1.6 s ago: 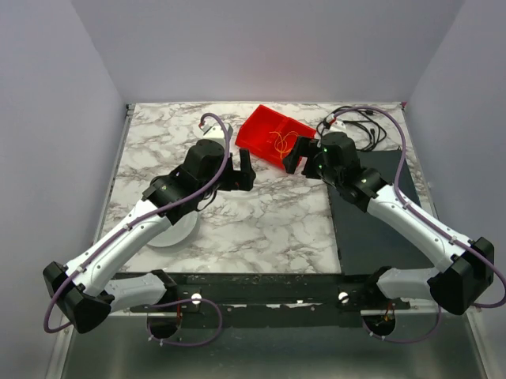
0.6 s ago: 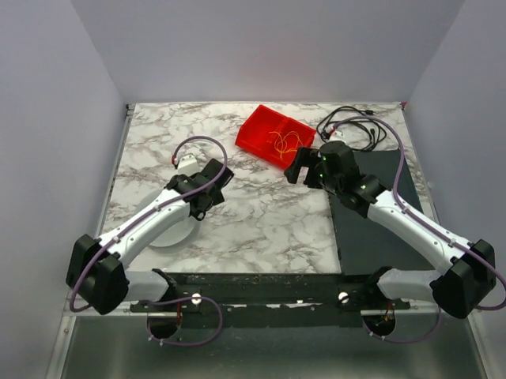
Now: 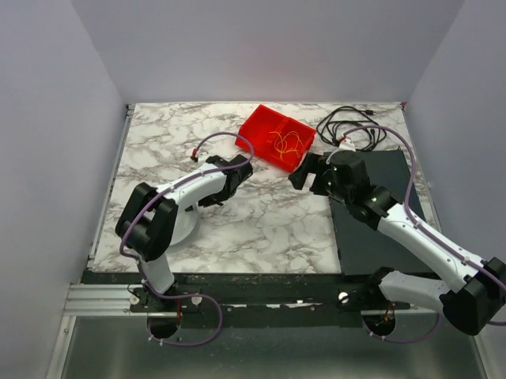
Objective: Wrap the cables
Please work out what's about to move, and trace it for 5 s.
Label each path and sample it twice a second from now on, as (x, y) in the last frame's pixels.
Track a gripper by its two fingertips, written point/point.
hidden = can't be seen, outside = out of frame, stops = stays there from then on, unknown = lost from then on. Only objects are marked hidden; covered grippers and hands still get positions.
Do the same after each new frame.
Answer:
white spool: (168, 219) (187, 206) (207, 193) (228, 184) (235, 188) (241, 191) (247, 194) stops
thin yellow wire: (285, 144) (285, 144) (285, 144) (285, 144) (285, 144) (285, 144) (285, 144) (285, 144) (285, 144) (286, 144) (299, 138)
robot's left gripper: (183, 207)/(206, 199) (181, 211)/(193, 206) (178, 206)/(178, 206) (213, 172)/(213, 172) (241, 183)/(241, 183) (237, 184)/(237, 184) (226, 184)/(249, 183) (223, 168)/(249, 166) (215, 169)/(242, 167) (215, 174)/(241, 172) (224, 160)/(251, 161)
robot's right gripper: (291, 176)/(315, 180) (295, 180)/(319, 183) (296, 184)/(320, 186) (296, 163)/(321, 168) (287, 154)/(314, 159) (280, 159)/(306, 163) (276, 153)/(300, 156) (284, 137)/(294, 138) (280, 139)/(288, 139) (285, 139)/(285, 139) (315, 87)/(315, 87)

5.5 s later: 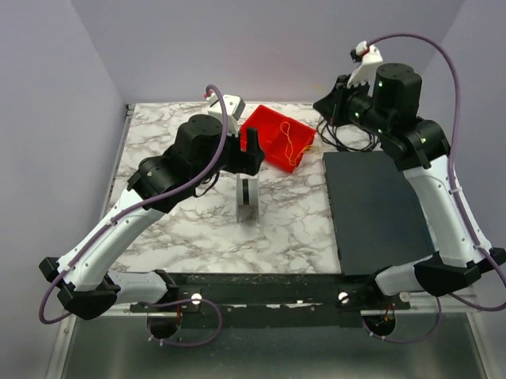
thin yellow wire: (300, 143) (297, 164) (294, 178) (291, 178) (286, 169) (280, 156) (280, 152) (281, 152) (282, 153) (283, 156) (282, 159)
robot's left gripper: (238, 148)/(263, 154) (253, 141)/(267, 148) (266, 154)/(275, 160) (268, 162)/(270, 163) (269, 158)/(269, 158) (263, 131)/(263, 131) (257, 130)/(257, 130) (268, 128)/(268, 128) (266, 145)/(266, 145) (259, 166)/(259, 166) (250, 174)/(250, 174)
robot's right gripper: (315, 106)/(315, 106) (280, 162)/(280, 162) (270, 171)/(270, 171) (269, 174)/(269, 174) (261, 176)/(274, 166) (281, 148)/(301, 146) (302, 138)/(324, 138) (288, 162)/(307, 154) (270, 163)/(286, 158) (276, 161)/(281, 160) (282, 165)/(286, 164)

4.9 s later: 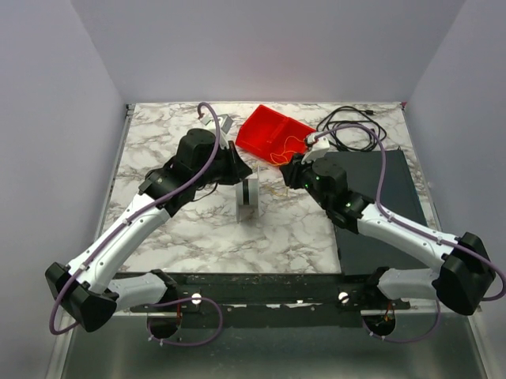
thin yellow wire: (283, 159) (280, 163) (277, 175) (275, 180) (275, 186) (275, 189) stops
robot's left gripper: (251, 171)/(251, 171) (249, 188)/(252, 188) (240, 187)/(249, 187) (227, 183)/(239, 183) (221, 183)/(233, 184) (225, 186)/(237, 187) (230, 195)/(242, 197) (234, 203)/(247, 205) stops
robot's right gripper: (281, 165)/(287, 164) (277, 155)/(277, 155) (263, 168)/(263, 168) (254, 165)/(254, 165) (252, 184)/(252, 184) (249, 188)/(249, 188) (248, 189)/(248, 189) (247, 190)/(247, 190) stops

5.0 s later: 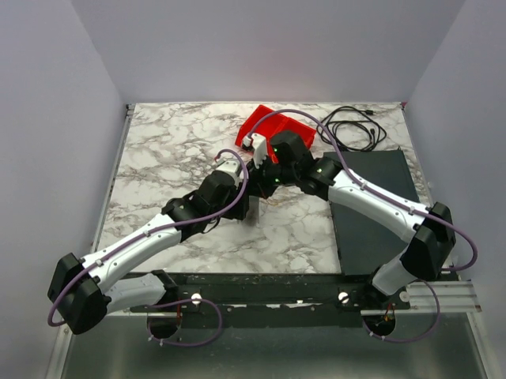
white spool: (247, 194) (247, 194) (247, 194) (247, 194) (247, 194) (247, 194) (247, 196) (244, 198) (240, 199) (234, 194) (228, 177)
thin yellow wire: (275, 191) (275, 191) (275, 191) (275, 191) (275, 191) (275, 191) (275, 189) (273, 182) (271, 171) (268, 162) (277, 161)
robot's left gripper: (234, 204)/(247, 206) (234, 202)/(248, 205) (233, 200)/(245, 202) (235, 193)/(246, 195) (239, 193)/(243, 194) (239, 193)/(242, 193) (236, 195)/(238, 195) (233, 197)/(234, 197) (229, 194)/(229, 194) (222, 182)/(222, 182) (212, 167)/(213, 167)
robot's right gripper: (244, 192)/(244, 192) (246, 192)/(246, 192) (247, 192)/(247, 192) (246, 194)/(246, 194) (245, 195)/(245, 195) (246, 192)/(246, 192) (252, 180)/(252, 180) (251, 171)/(263, 164) (253, 164)/(271, 153) (271, 149)/(287, 145) (258, 174)/(274, 171)

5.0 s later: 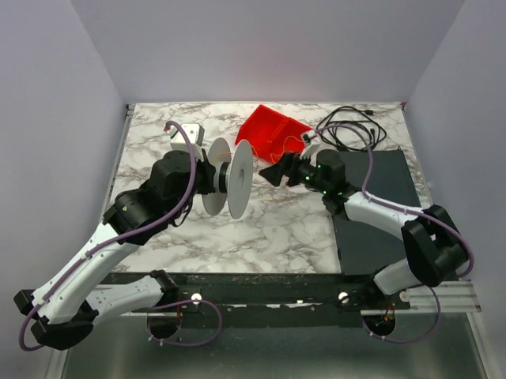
white spool: (228, 178) (228, 171) (224, 161) (223, 139) (229, 141) (236, 159) (241, 175) (241, 178) (241, 174) (242, 158) (239, 141)
thin yellow wire: (277, 161) (281, 157) (283, 154) (283, 155) (281, 157) (277, 158) (271, 157) (269, 155) (265, 157) (256, 153) (247, 160)
robot's left gripper: (213, 168)/(214, 168) (212, 160)/(213, 160) (208, 152)/(209, 152) (199, 133)/(199, 132) (212, 126)/(212, 125) (222, 149)/(222, 149) (230, 164)/(231, 164) (229, 167)/(230, 167) (228, 162)/(228, 162) (223, 144)/(223, 144) (219, 130)/(220, 130)
robot's right gripper: (261, 171)/(277, 168) (255, 184)/(273, 182) (254, 191)/(256, 190) (252, 204)/(252, 204) (255, 190)/(255, 190) (263, 160)/(263, 160) (271, 140)/(271, 140) (276, 141)/(279, 139) (264, 148)/(270, 146) (244, 151)/(249, 150) (238, 169)/(241, 168)

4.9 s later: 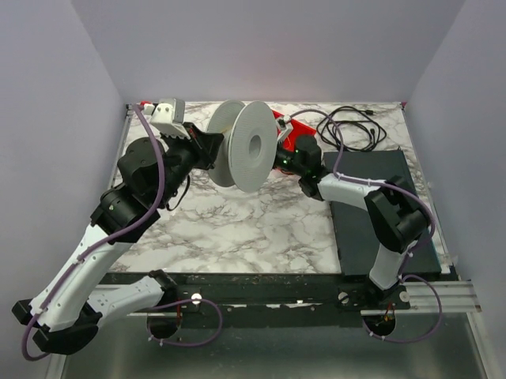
white spool: (242, 145) (232, 130) (220, 123) (232, 148) (241, 161) (245, 174) (246, 184) (242, 182) (236, 177) (234, 158) (233, 149)
thin yellow wire: (248, 151) (245, 187) (251, 215) (262, 205) (264, 185) (262, 169) (263, 166) (259, 164) (246, 168) (236, 157) (232, 151)
robot's left gripper: (220, 133)/(221, 133) (213, 121)/(213, 121) (202, 116)/(203, 115) (214, 131)/(215, 131) (234, 143)/(235, 143) (237, 154)/(237, 155) (241, 164)/(241, 164) (239, 166)/(239, 166) (227, 160)/(228, 160) (219, 137)/(220, 137) (216, 131)/(216, 131)
robot's right gripper: (239, 160)/(242, 159) (235, 188)/(237, 188) (238, 198)/(238, 198) (254, 170)/(254, 170) (264, 163)/(265, 162) (270, 148)/(273, 147) (272, 134)/(274, 134) (272, 131)/(274, 131) (268, 138)/(274, 137) (248, 160)/(261, 157) (251, 170)/(264, 167)

